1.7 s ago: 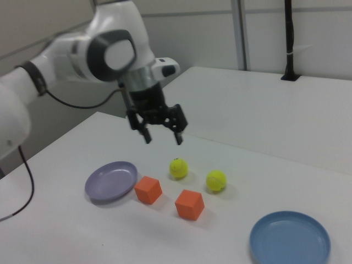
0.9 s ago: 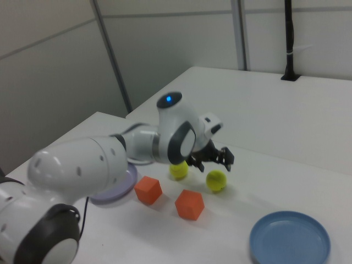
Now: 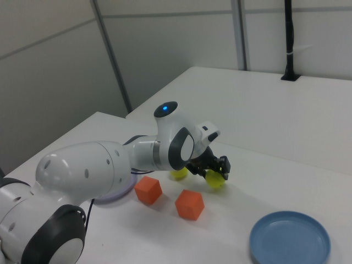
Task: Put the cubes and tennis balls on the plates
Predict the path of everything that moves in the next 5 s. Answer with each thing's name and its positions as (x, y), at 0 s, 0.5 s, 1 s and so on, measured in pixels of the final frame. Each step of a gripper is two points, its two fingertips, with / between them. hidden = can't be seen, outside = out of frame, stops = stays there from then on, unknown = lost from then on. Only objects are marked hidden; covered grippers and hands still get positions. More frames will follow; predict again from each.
orange cube: (190, 205) (190, 205) (190, 205) (190, 205) (201, 201) (234, 192) (272, 229) (275, 233) stops
orange cube: (148, 190) (148, 190) (148, 190) (148, 190) (148, 190) (148, 190) (148, 190) (148, 190) (148, 190) (148, 189) (162, 192)
gripper: (228, 180)/(211, 180) (228, 175)/(205, 174) (198, 185)/(172, 188) (192, 202)/(167, 205) (204, 207)/(182, 211) (235, 194)/(217, 195) (288, 236)/(265, 234) (261, 189)/(232, 186) (167, 170)/(145, 170) (153, 187)/(132, 188) (158, 192)/(138, 194)

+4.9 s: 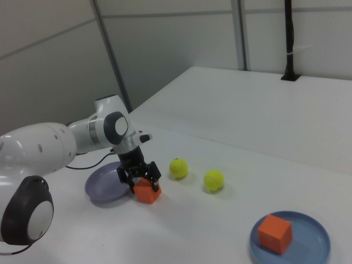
orange cube: (147, 189) (199, 200) (250, 212) (301, 223) (303, 233) (305, 244) (306, 248) stops
yellow tennis ball: (214, 180) (214, 180) (214, 180) (214, 180) (214, 180) (214, 180) (215, 180) (214, 178) (193, 159) (138, 157) (115, 168)
gripper: (158, 192)/(138, 192) (169, 185)/(155, 185) (255, 185)/(239, 180) (314, 230)/(295, 220) (321, 250)/(299, 238) (284, 186)/(256, 174) (214, 167)/(191, 165) (234, 184)/(211, 184) (223, 169)/(206, 169) (147, 158)/(132, 157) (116, 172)/(100, 171)

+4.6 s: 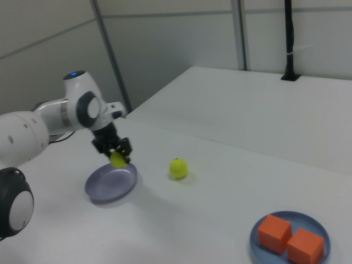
yellow tennis ball: (119, 158) (113, 172) (108, 186) (106, 188) (105, 189) stops
yellow tennis ball: (178, 168) (178, 168) (178, 168) (184, 170) (167, 171) (133, 171) (118, 170) (117, 167) stops
gripper: (129, 163)/(115, 162) (117, 169)/(100, 168) (163, 150)/(145, 147) (198, 170)/(180, 168) (197, 167)/(184, 165) (145, 162)/(131, 161) (129, 170)/(112, 168) (157, 133)/(135, 134) (193, 142)/(168, 136) (211, 149)/(184, 141) (220, 151)/(193, 140)

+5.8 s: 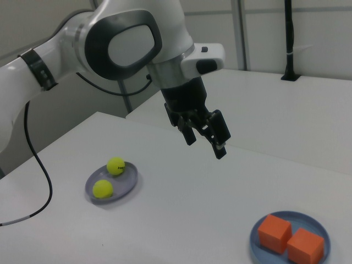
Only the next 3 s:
gripper: (222, 157)/(195, 145) (227, 163)/(200, 148) (226, 165)/(199, 149) (224, 164)/(197, 148) (217, 183)/(191, 163) (216, 186)/(190, 165) (209, 180)/(184, 158)

